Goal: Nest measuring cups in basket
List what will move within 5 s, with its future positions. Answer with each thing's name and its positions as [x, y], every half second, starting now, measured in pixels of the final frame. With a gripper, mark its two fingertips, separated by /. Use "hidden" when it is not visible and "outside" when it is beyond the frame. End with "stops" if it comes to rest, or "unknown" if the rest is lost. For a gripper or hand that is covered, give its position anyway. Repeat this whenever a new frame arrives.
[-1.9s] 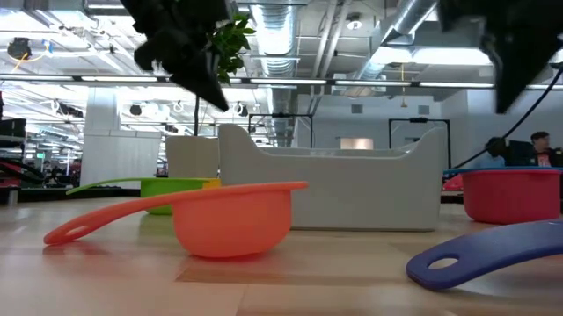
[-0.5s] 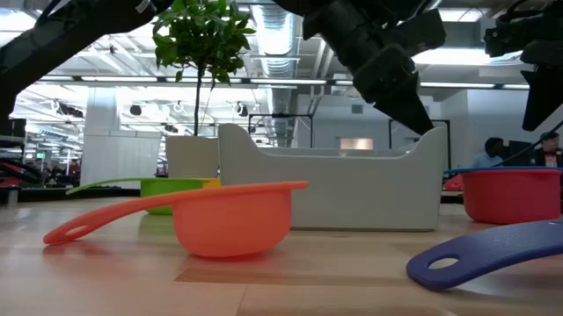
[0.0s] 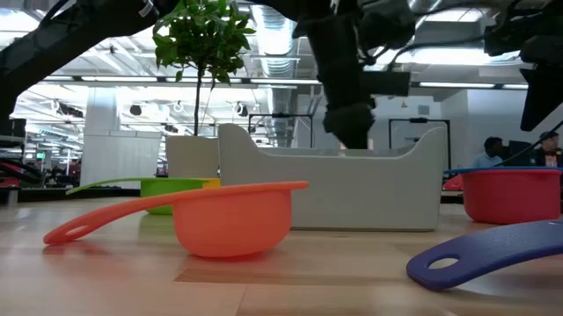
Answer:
robot's left gripper: [365, 167]/[365, 167] [334, 177]/[334, 177] [338, 177]/[338, 177] [299, 172]/[299, 172] [279, 174]/[279, 174] [289, 176]/[289, 176] [327, 153]/[327, 153] [341, 113]/[341, 113] [390, 123]/[390, 123] [416, 135]/[416, 135] [406, 164]/[406, 164]

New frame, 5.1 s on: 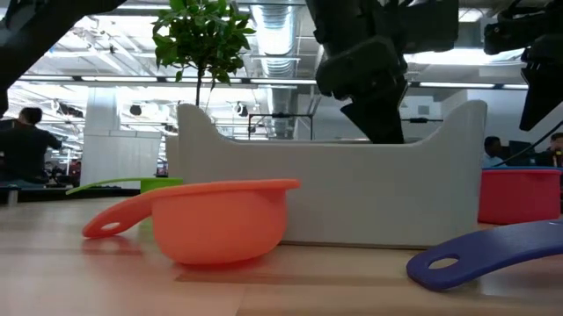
white plastic basket: [332, 182] [345, 181] [345, 181] [345, 181] [343, 181] [340, 181] stops
robot's left gripper: [401, 165]/[401, 165] [384, 140]/[384, 140] [303, 174]/[303, 174] [266, 171]/[266, 171] [260, 170]/[260, 170] [256, 167]/[256, 167] [301, 122]/[301, 122] [374, 107]/[374, 107] [379, 122]/[379, 122] [404, 110]/[404, 110] [405, 111]/[405, 111]
robot's right gripper: [526, 129]/[526, 129] [526, 130]/[526, 129] [523, 129]/[523, 129] [522, 129]/[522, 129] [520, 129]/[520, 129] [520, 129]/[520, 129] [525, 130]/[525, 130] [544, 127]/[544, 127] outside outside outside

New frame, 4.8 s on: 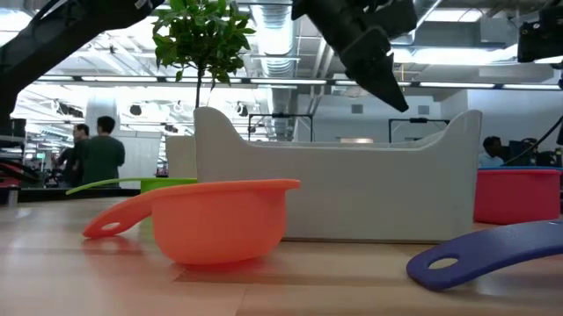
white plastic basket: [337, 182] [337, 182] [337, 182] [337, 182] [337, 182] [336, 182] [338, 181] [347, 180] [348, 180] [349, 180] [354, 179]
robot's left gripper: [405, 111]/[405, 111] [414, 105]/[414, 105] [432, 141]/[432, 141] [445, 154]/[445, 154] [443, 155]/[443, 155] [448, 169]/[448, 169] [434, 182]/[434, 182] [434, 181]/[434, 181] [439, 178]/[439, 178] [441, 173]/[441, 173] [430, 174]/[430, 174]
robot's right gripper: outside [555, 141]/[555, 141] [554, 141]/[554, 141] [554, 141]/[554, 141] [554, 141]/[554, 141] [555, 141]/[555, 141] [560, 142]/[560, 142] [548, 166]/[548, 165] [505, 180]/[506, 180] [491, 180]/[491, 180] [491, 181]/[492, 180]

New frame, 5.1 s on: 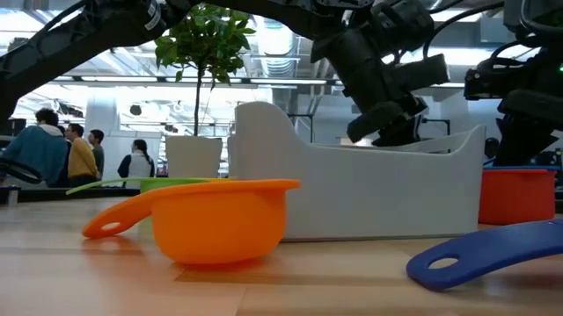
robot's left gripper: [430, 174]/[430, 174] [443, 172]/[443, 172] [426, 180]/[426, 180] [450, 167]/[450, 167] [310, 136]/[310, 136] [181, 144]/[181, 144] [205, 146]/[205, 146] [208, 167]/[211, 172] [220, 176]/[223, 182] [215, 185]/[218, 190] [225, 189]/[225, 190]
robot's right gripper: [491, 181]/[492, 180] [483, 178]/[484, 178] [485, 179]/[486, 178] [479, 176]/[479, 176] [473, 135]/[473, 135] [468, 113]/[468, 113] stops

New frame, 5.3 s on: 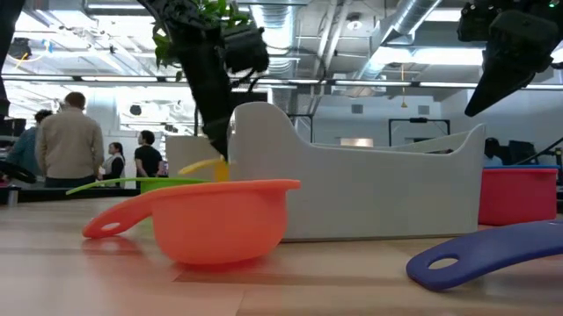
yellow measuring cup: [227, 173] [307, 139] [395, 121] [453, 115] [475, 114] [487, 123] [498, 134] [508, 144] [511, 156] [513, 168] [514, 178]
robot's left gripper: [241, 174]/[241, 174] [312, 127]/[312, 127] [407, 121]/[407, 121] [451, 123]/[451, 123] [472, 125]/[472, 125] [487, 114]/[486, 114] [494, 124]/[492, 126] [494, 123]/[489, 129] [472, 139]/[466, 145] [319, 118]/[316, 122] [171, 120]/[170, 121]
robot's right gripper: [464, 114]/[465, 115] [477, 120]/[477, 120] [521, 125]/[521, 125] [523, 122]/[523, 122] [520, 121]/[521, 121] [521, 121]/[522, 121] [526, 123]/[527, 123] stops

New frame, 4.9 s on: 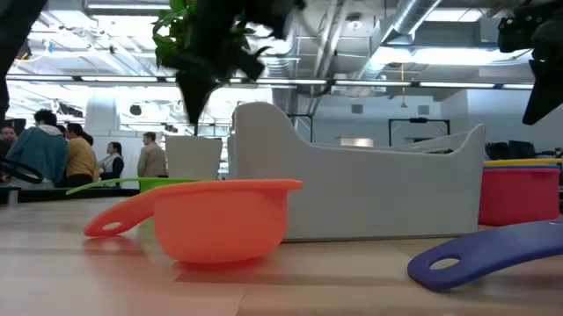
green measuring cup: [162, 194] [162, 194] [162, 194] [164, 194] [165, 195] [209, 162] [282, 108] [340, 106] [359, 128] [393, 128] [426, 124]
robot's left gripper: [192, 123]/[191, 124] [170, 149]/[169, 153] [194, 174]/[191, 180] [185, 185]/[179, 189] [190, 201]/[182, 206] [211, 187]/[211, 187] [281, 109]/[281, 109] [352, 97]/[352, 97] [373, 127]/[373, 127] [407, 95]/[407, 95] [442, 112]/[442, 112]
robot's right gripper: [527, 123]/[527, 124] [527, 123]/[527, 124] [526, 123]/[526, 124] [526, 123]/[527, 124] [526, 123]/[527, 124] [527, 123]/[527, 124] [527, 124]/[528, 124] [528, 124]/[528, 124] [527, 138]/[527, 138] [482, 122]/[483, 122] [488, 126]/[490, 126]

